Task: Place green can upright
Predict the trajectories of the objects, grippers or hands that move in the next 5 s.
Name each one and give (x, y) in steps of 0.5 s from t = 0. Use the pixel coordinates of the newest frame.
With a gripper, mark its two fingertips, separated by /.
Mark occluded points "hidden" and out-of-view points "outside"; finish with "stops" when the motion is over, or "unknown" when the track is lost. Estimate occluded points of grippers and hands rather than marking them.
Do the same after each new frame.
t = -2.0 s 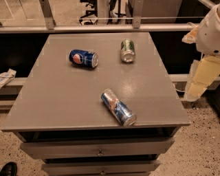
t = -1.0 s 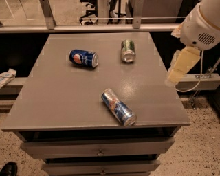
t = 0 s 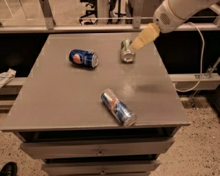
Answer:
green can: (128, 51) (128, 51) (128, 51) (128, 51) (128, 51) (128, 51) (128, 51) (128, 51) (128, 51) (130, 50) (131, 47)
robot gripper: (130, 50)/(156, 22) (128, 47)/(155, 21) (120, 42)/(150, 21) (111, 40)/(147, 28) (108, 42)/(145, 34) (108, 46)/(144, 39) (111, 47)/(145, 39) (112, 49)/(146, 40) (113, 50)/(145, 41) (119, 51)/(139, 44) (122, 46)/(138, 41)

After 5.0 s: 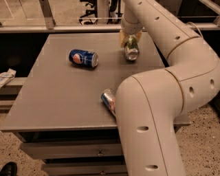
green can: (131, 47) (135, 40) (136, 35) (134, 30) (131, 29) (131, 28) (130, 26) (133, 29) (134, 34) (135, 36) (134, 39)
robot gripper: (122, 46)/(138, 41) (124, 36)/(140, 31) (126, 28)/(139, 23) (124, 21)/(133, 16) (122, 19)/(130, 13) (120, 19)/(128, 11) (119, 20)/(127, 9) (122, 27)/(128, 12) (125, 32)/(130, 16) (127, 34)/(132, 19) (128, 35)/(132, 22)

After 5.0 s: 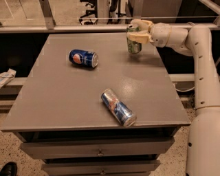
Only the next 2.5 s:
green can: (134, 39) (136, 41) (137, 43) (139, 44) (140, 47) (140, 46)
robot gripper: (128, 35)/(132, 22) (130, 37)/(134, 24) (132, 39)/(136, 26) (134, 42)/(138, 28) (135, 47)/(139, 30) (142, 52)/(152, 23)

